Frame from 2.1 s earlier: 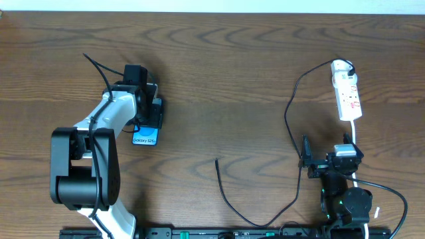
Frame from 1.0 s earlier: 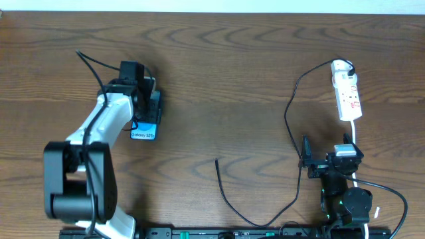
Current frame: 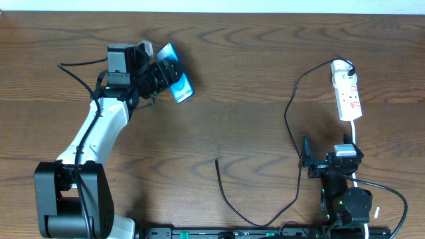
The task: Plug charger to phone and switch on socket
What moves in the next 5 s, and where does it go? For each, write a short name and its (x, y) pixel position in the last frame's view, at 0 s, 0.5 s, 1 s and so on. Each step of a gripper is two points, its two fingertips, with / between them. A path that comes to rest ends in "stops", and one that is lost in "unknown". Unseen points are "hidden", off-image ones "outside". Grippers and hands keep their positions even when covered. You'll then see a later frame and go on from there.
blue smartphone: (175, 73) (193, 56) (199, 55) (199, 57) stops
robot's left gripper: (168, 76)/(182, 67) (191, 64)/(192, 44) (198, 63)/(194, 39) (198, 66)/(194, 40) (198, 67)/(194, 42) stops

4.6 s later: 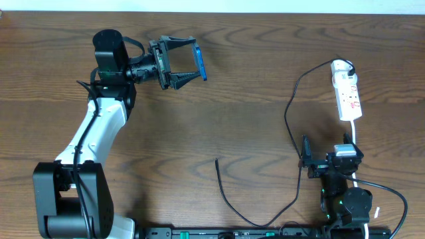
blue smartphone: (199, 60) (199, 60) (199, 60) (198, 59) (197, 58) (195, 57) (185, 52) (161, 46) (151, 47) (152, 52) (152, 54)
robot's left gripper: (199, 69)/(195, 43) (199, 69)/(195, 43) (199, 69)/(194, 43) (198, 67)/(193, 42) (196, 67)/(191, 41) (195, 65)/(192, 42) (186, 59)/(187, 44) (152, 52)/(152, 37) (150, 55)/(149, 39) (152, 63)/(151, 45) (151, 62)/(150, 45)

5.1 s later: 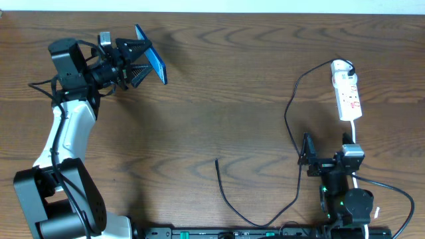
robot's right gripper: (313, 135)/(348, 135) (306, 101)/(340, 101) (253, 77)/(280, 71) (222, 90)/(244, 93) (216, 127)/(243, 128) (219, 135)/(248, 131) (226, 129)/(257, 126) (215, 146)/(245, 143) (202, 170)/(233, 163) (203, 180)/(230, 174) (207, 177)/(225, 173)

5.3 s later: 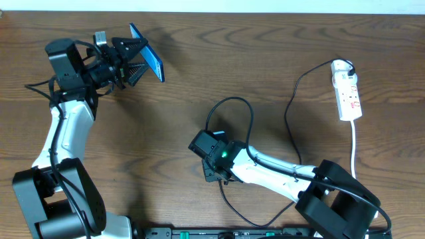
blue smartphone: (147, 52) (147, 52) (147, 52) (147, 52) (147, 52) (147, 52) (153, 54) (159, 55) (163, 56) stops
black charging cable: (287, 151) (287, 151) (287, 151) (286, 149) (284, 141) (282, 132) (282, 129) (283, 126) stops
robot's left gripper: (146, 60)/(146, 43) (146, 60)/(146, 43) (146, 60)/(146, 43) (146, 60)/(146, 43) (146, 60)/(146, 43) (146, 60)/(146, 43) (146, 60)/(146, 44) (145, 60)/(146, 43) (162, 63)/(166, 48) stops
robot's right gripper: (210, 177)/(222, 174) (211, 176)/(220, 175) (213, 176)/(216, 175) (214, 176)/(214, 176) (224, 156)/(224, 156) (223, 106)/(223, 106) (235, 83)/(235, 83) (237, 80)/(237, 80) (234, 82)/(234, 82) stops

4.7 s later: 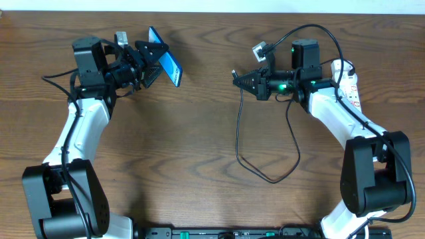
blue smartphone: (165, 57) (165, 57) (165, 57) (165, 57) (165, 56) (165, 56) (165, 56) (165, 56) (163, 55) (157, 54) (158, 53)
robot's left gripper: (161, 63)/(166, 48) (161, 63)/(166, 48) (161, 63)/(166, 48) (161, 63)/(165, 48) (160, 63)/(165, 47) (160, 62)/(165, 47) (160, 62)/(165, 47) (160, 62)/(165, 47) (158, 62)/(163, 46) (153, 61)/(155, 42) (154, 61)/(156, 41)
robot's right gripper: (234, 82)/(234, 82) (239, 83)/(239, 83) (252, 88)/(252, 88) (256, 96)/(256, 96) (244, 97)/(267, 101) (239, 93)/(267, 99) (238, 92)/(262, 96) (229, 89)/(256, 93) (205, 89)/(226, 82) (199, 79)/(216, 67) (187, 81)/(203, 66)

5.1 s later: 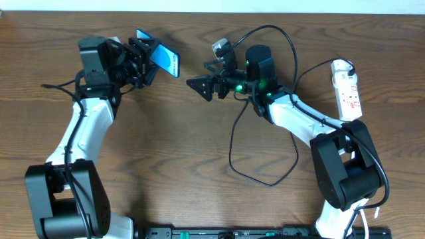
blue smartphone: (158, 53) (168, 54) (180, 55) (186, 56) (192, 58) (196, 58) (196, 59) (195, 59) (194, 60) (207, 52) (220, 44)
robot's left gripper: (157, 61)/(159, 42) (166, 62)/(169, 43) (177, 64)/(181, 45) (184, 66)/(189, 47) (191, 68)/(195, 49) (192, 68)/(197, 49) (193, 68)/(198, 49) (193, 68)/(198, 49) (192, 68)/(197, 49) (193, 71)/(199, 46) (186, 64)/(191, 39)
robot's right gripper: (185, 81)/(201, 67) (185, 79)/(201, 64) (183, 78)/(199, 63) (184, 77)/(198, 64) (185, 76)/(198, 63) (186, 73)/(198, 63) (188, 71)/(197, 64) (191, 68)/(194, 66) (195, 65)/(195, 65) (207, 58)/(207, 57) (225, 47)/(225, 47)

